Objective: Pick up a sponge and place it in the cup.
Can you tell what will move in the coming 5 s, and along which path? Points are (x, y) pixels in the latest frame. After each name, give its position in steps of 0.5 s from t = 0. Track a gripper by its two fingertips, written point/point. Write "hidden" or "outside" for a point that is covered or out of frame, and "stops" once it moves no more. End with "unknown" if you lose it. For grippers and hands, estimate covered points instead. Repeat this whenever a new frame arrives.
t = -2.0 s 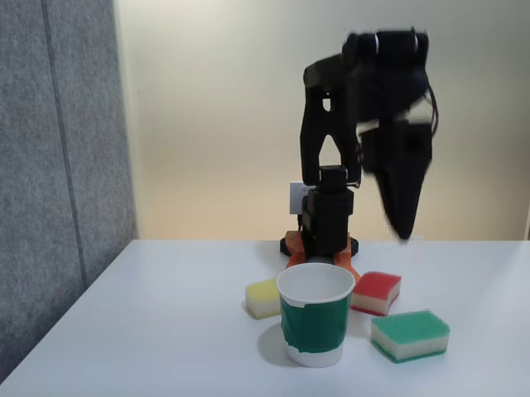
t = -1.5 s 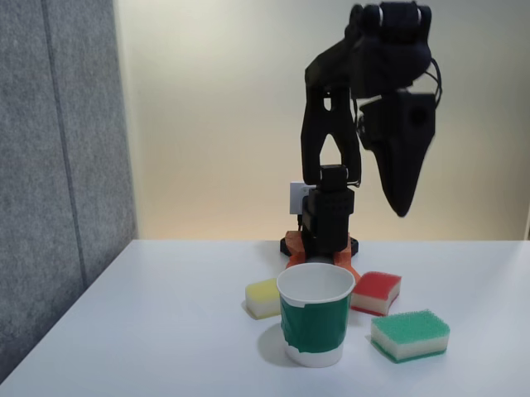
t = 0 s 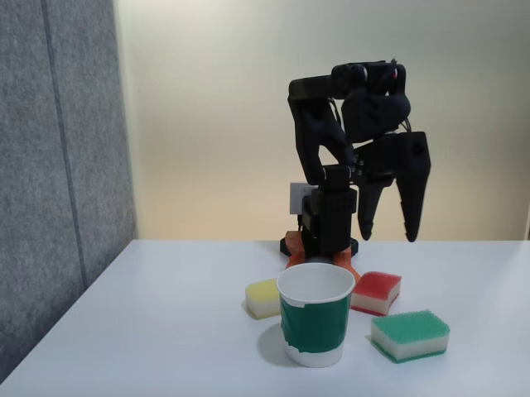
red and white sponge: (375, 294) (375, 294) (375, 294) (375, 294) (375, 294) (377, 294) (395, 296) (406, 268) (421, 232) (350, 238) (320, 251)
black robot gripper: (366, 239)/(412, 241) (353, 247)/(403, 249) (353, 259)/(407, 266) (357, 266)/(422, 278) (354, 268)/(422, 278) (350, 288)/(418, 305) (375, 295)/(404, 302) (385, 264)/(406, 272) (394, 228)/(417, 236) (327, 242)/(341, 253) (296, 251)/(313, 266)

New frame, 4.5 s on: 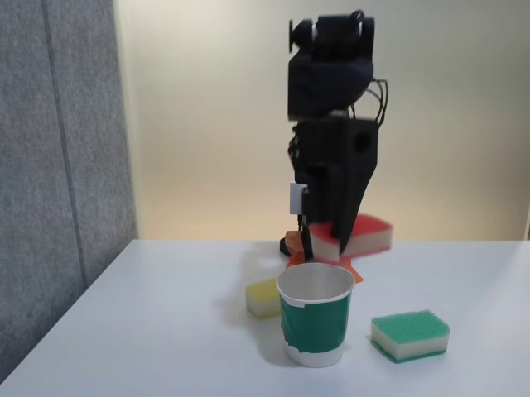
red and white sponge: (350, 238) (320, 251) (321, 287) (321, 301) stops
black robot gripper: (327, 242)/(341, 253) (296, 251)/(313, 266) (305, 222)/(324, 239) (318, 202)/(342, 215) (324, 213)/(350, 223) (323, 239)/(337, 250) (326, 252)/(338, 261) (330, 266)/(338, 272) (332, 274)/(338, 279) stops

